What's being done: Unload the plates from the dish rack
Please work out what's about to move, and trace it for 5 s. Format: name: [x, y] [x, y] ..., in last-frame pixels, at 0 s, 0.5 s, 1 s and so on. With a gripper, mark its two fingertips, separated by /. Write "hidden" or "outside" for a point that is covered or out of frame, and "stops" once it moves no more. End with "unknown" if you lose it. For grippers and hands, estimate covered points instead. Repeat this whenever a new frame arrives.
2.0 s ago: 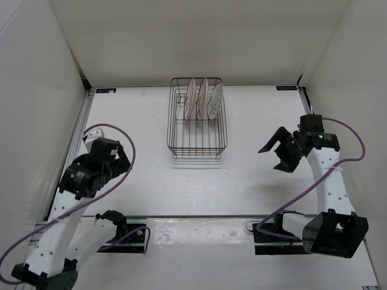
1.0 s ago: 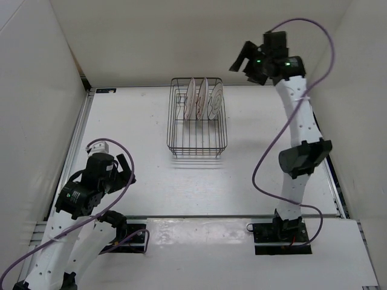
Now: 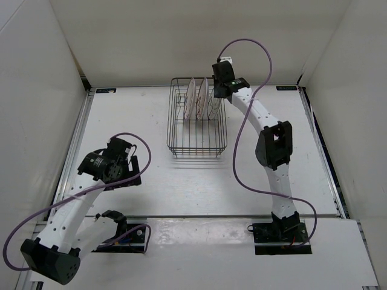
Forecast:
white plate with dark rim: [215, 101] [214, 101] [230, 103] [272, 115] [265, 125] [260, 125] stops
orange sunburst plate: [190, 98] [190, 98] [190, 98] [190, 98] [190, 98] [190, 98] [190, 98] [191, 98] [193, 98] [193, 98] [194, 92]
robot's right gripper: [219, 93]/[223, 93] [220, 93]/[220, 93] [230, 76]/[230, 76] [291, 108]/[291, 108] [278, 127]/[280, 130] [274, 132]/[277, 137] [248, 50]/[256, 56] [193, 86]/[203, 85] [193, 89]/[201, 88] [197, 91]/[200, 91] [201, 86]/[202, 86]

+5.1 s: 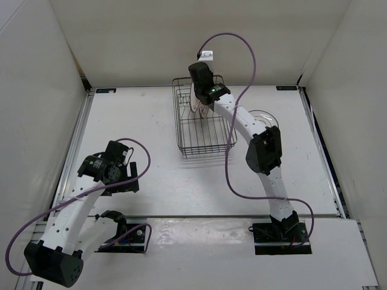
orange sunburst plate: [195, 91] [239, 85] [271, 163] [270, 181] stops
robot's left gripper: [112, 194]/[134, 190] [113, 198]/[136, 194] [119, 202]/[141, 201] [120, 204]/[142, 202] [120, 204]/[142, 202] [119, 204]/[141, 202] [118, 202]/[140, 201] [118, 202]/[140, 201] [116, 200]/[139, 198] [115, 197]/[138, 196] [115, 197]/[138, 196]
robot's right gripper: [203, 82]/[204, 82] [281, 67]/[281, 67] [287, 183]/[287, 183] [284, 188]/[285, 198] [282, 184]/[287, 201] [245, 128]/[254, 134] [229, 135]/[238, 140] [225, 86]/[238, 90] [193, 90]/[205, 89] [194, 89]/[206, 87] [202, 81]/[215, 81]

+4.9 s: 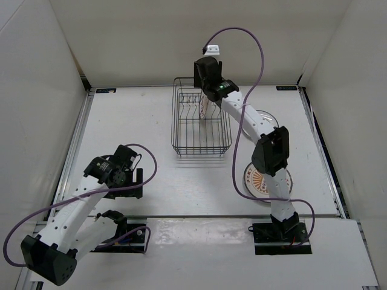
orange sunburst plate: [205, 98] [204, 98] [203, 97] hidden [290, 144] [280, 171] [281, 177] [270, 181] [267, 180] stops
robot's left gripper: [115, 197]/[138, 196] [114, 196]/[137, 195] [113, 195]/[136, 194] [113, 195]/[136, 194] [118, 201]/[140, 199] [122, 205]/[144, 203] stops
robot's right gripper: [200, 78]/[212, 78] [209, 94]/[216, 93] [210, 96]/[210, 96] [212, 77]/[213, 77] [303, 115]/[304, 115] [286, 186]/[287, 186] [286, 185]/[287, 186] [278, 185]/[284, 197] [275, 178]/[279, 197] [258, 153]/[263, 158] [235, 137]/[240, 140]

